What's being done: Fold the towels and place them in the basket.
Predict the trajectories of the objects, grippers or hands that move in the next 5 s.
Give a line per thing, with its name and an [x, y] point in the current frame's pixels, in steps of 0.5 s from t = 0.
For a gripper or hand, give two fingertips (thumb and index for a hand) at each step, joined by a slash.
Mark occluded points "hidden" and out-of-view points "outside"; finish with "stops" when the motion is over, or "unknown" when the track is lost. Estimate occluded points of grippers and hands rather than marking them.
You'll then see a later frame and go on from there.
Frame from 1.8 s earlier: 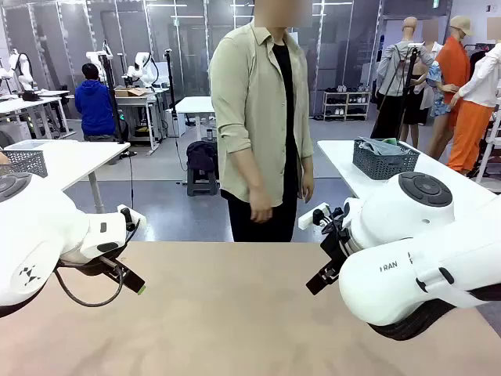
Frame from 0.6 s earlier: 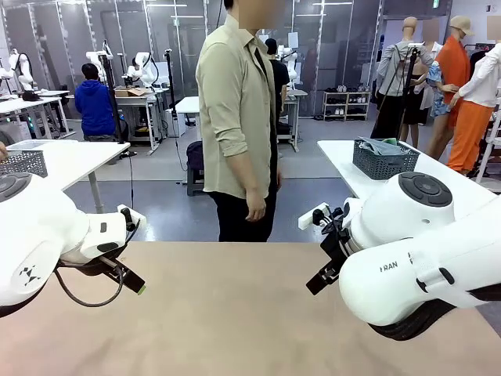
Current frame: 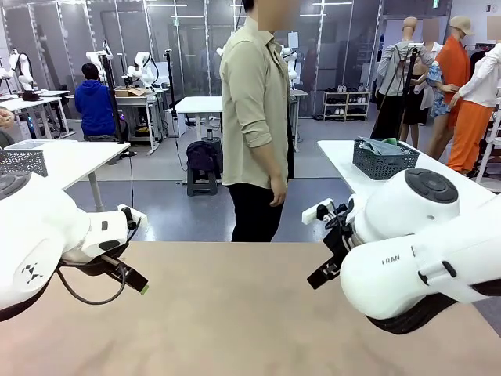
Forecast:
dark gray perforated basket: [385, 159] [385, 159] [385, 159] [385, 159] [385, 159] [385, 159] [385, 159] [385, 159] [385, 159] [381, 157] [376, 146]
light blue towel: [381, 150] hidden [381, 150] [381, 150] [381, 150] [381, 150] [381, 150] [381, 150] [381, 150] [378, 147] [374, 136]
green towel: [387, 154] hidden hidden [387, 154] [387, 154] [387, 154] [387, 154] [387, 154] [387, 154] [384, 151] [377, 139]
hand on the left: [283, 199]/[275, 206] [295, 191]/[288, 197] [301, 196]/[294, 203] [303, 198]/[295, 205] [303, 199]/[295, 205] [302, 199]/[294, 205] [319, 189]/[314, 196] [369, 161]/[365, 168] [393, 156]/[391, 164] [397, 150]/[397, 159] [389, 137]/[390, 147]
robot's left gripper: [143, 289]/[117, 273] [130, 249]/[104, 240] [76, 197]/[63, 204] [12, 163]/[22, 187] outside outside outside outside outside outside outside
robot's right gripper: [340, 267]/[313, 285] [364, 221]/[332, 229] [407, 173]/[384, 152] [445, 180]/[440, 136] outside outside outside outside outside outside outside

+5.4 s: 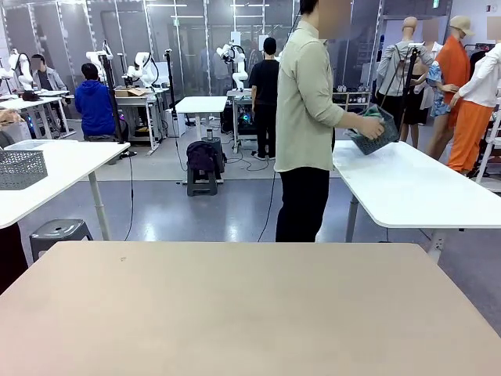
dark gray perforated basket: [373, 129] [383, 110] [391, 99] [388, 118] [385, 137] [408, 158] [448, 180] [464, 189] stops
light blue towel: [369, 119] [373, 131] [376, 141] hidden hidden hidden [359, 140] hidden [359, 140] [357, 140] [352, 139]
green towel: [373, 122] [373, 121] [373, 120] hidden hidden hidden [371, 145] stops
hand on the left: [381, 120]/[383, 131] [392, 99]/[394, 110] [399, 86]/[401, 97] [392, 103]/[394, 114] [385, 119]/[386, 131] [353, 150]/[352, 160] [303, 190]/[298, 197] [294, 204]/[289, 210] [320, 205]/[314, 211] [332, 205]/[325, 212] [333, 204]/[324, 211]
hand on the right: outside outside [366, 89]/[373, 92] [366, 104]/[372, 108] [365, 120]/[372, 124] [387, 137]/[395, 141] [425, 155]/[434, 159] [411, 157]/[419, 164] [376, 151]/[382, 158] [359, 142]/[364, 146] [347, 130]/[352, 130]

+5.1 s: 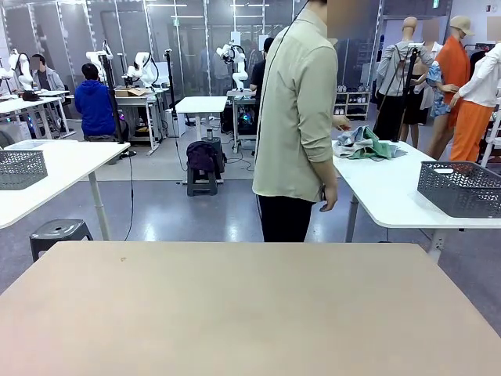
light blue towel: [352, 139] [344, 134] [336, 129] [315, 140] [277, 177] [252, 205] [238, 207] [231, 265] [231, 322] [230, 328] [229, 328]
hand on the left: [333, 204]/[324, 211] [338, 167]/[332, 174] [343, 130]/[340, 137] [317, 121]/[317, 129] [254, 154]/[254, 164] [215, 175]/[216, 185] [184, 159]/[183, 172] [165, 195]/[166, 211] [175, 261]/[178, 276] [193, 264]/[181, 284] [232, 230]/[232, 245]
hand on the right: [344, 128]/[350, 127] [342, 113]/[348, 113] [340, 98]/[346, 100] [328, 95]/[333, 100] [306, 130]/[305, 138] [294, 171]/[290, 181] [300, 160]/[296, 172] [307, 195]/[303, 210] [295, 258]/[293, 274] [281, 256]/[290, 275] [314, 218]/[326, 228]

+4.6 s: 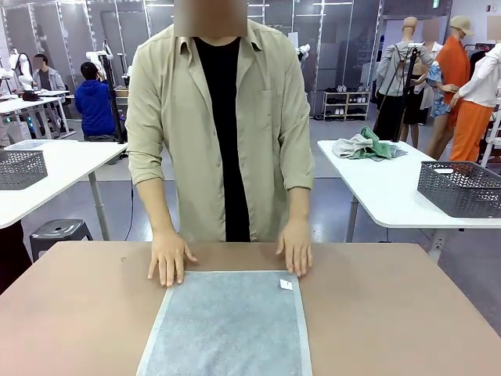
light gray towel: [352, 146] [352, 146] [352, 146] [352, 146] [352, 146] [352, 146] hidden [350, 145] [349, 135] [347, 125] [355, 125]
hand on the left: [196, 262]/[181, 283] [240, 222]/[244, 236] [271, 221]/[272, 233] [304, 208]/[299, 218] [328, 213]/[320, 220] [344, 217]/[335, 224] [337, 209]/[328, 217] [337, 186]/[333, 194] [342, 160]/[340, 166] [346, 133]/[348, 138] [361, 120]/[364, 125]
hand on the right: [278, 253]/[290, 273] [323, 209]/[335, 217] [305, 200]/[312, 208] outside [328, 154]/[330, 160] outside [360, 132]/[366, 135] [361, 129]/[366, 134] [358, 113]/[363, 116] [356, 97]/[361, 99] [361, 92]/[367, 94]
robot's left gripper: outside outside outside outside outside outside/[0, 156] [72, 286]/[105, 229] [91, 365]/[125, 306] outside/[138, 325] outside/[140, 325] outside/[138, 332]
robot's right gripper: outside outside outside/[499, 99] [456, 218]/[436, 239] [453, 229]/[437, 255] [442, 228]/[427, 256] [349, 265]/[338, 314] [335, 329]/outside [306, 340]/outside [305, 338]/outside [303, 338]/outside

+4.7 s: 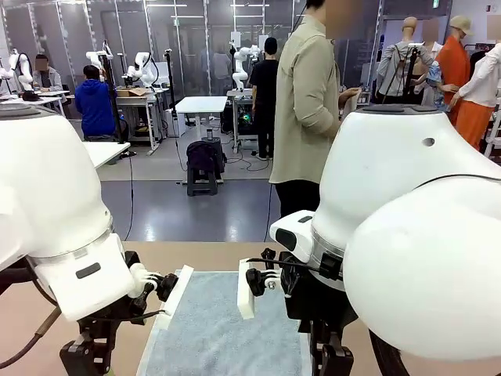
light gray towel: [347, 121] [361, 128] [375, 135] [390, 142] [386, 160] [383, 171] [378, 171] stops
hand on the left: [348, 123]/[351, 127] [370, 118]/[373, 123] [393, 113]/[395, 119] [416, 108]/[417, 115] [391, 146]/[389, 154] [378, 168]/[375, 176] [385, 165]/[381, 174] [394, 164]/[390, 172] [409, 168]/[404, 176] [411, 176]/[405, 183] [404, 178]/[398, 184]
hand on the right: [355, 91]/[360, 92] [365, 93]/[371, 95] [375, 96]/[381, 99] [386, 99]/[392, 103] outside outside outside outside [355, 153]/[361, 156] [355, 154]/[362, 157] outside
robot's left gripper: outside/[140, 325] outside/[138, 339] outside/[149, 349] outside/[155, 347] outside/[149, 355] outside/[149, 355] outside/[152, 360] outside/[153, 355] outside/[154, 357] [147, 374]/[151, 363] [150, 367]/[152, 363]
robot's right gripper: [305, 337]/outside [303, 342]/outside [305, 353]/outside [303, 356]/outside [307, 356]/outside [307, 363]/outside [307, 366]/outside [306, 367]/outside [303, 366]/outside [302, 373]/outside [301, 374]/outside

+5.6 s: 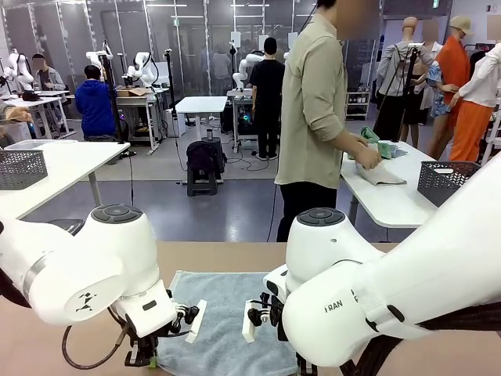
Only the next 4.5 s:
light blue towel: [229, 325] [231, 321] [232, 316] [232, 307] [232, 301] [233, 295] stops
light gray towel: [378, 169] [369, 164] [362, 161] [364, 164] [366, 168] hidden hidden hidden hidden hidden
hand on the left: [380, 160]/[375, 167] [371, 148]/[367, 156] [366, 140]/[362, 147] [379, 147]/[374, 154] [387, 159]/[383, 167] [387, 165]/[384, 173] outside outside [362, 158]/[359, 167] outside
robot's left gripper: [152, 365]/[153, 362] [152, 366]/[153, 362] [155, 342]/[156, 338] [161, 313]/[162, 310] [166, 287]/[166, 284] [172, 270]/[172, 267] [173, 262]/[173, 260] [175, 262]/[175, 260] [179, 267]/[179, 265] [180, 270]/[181, 268]
robot's right gripper: outside [302, 374]/outside [300, 348]/[300, 351] [295, 322]/[295, 325] [297, 299]/[297, 301] [292, 277]/[292, 280] [295, 264]/[295, 266] [295, 265]/[295, 267] [292, 271]/[292, 273] [287, 276]/[287, 278]

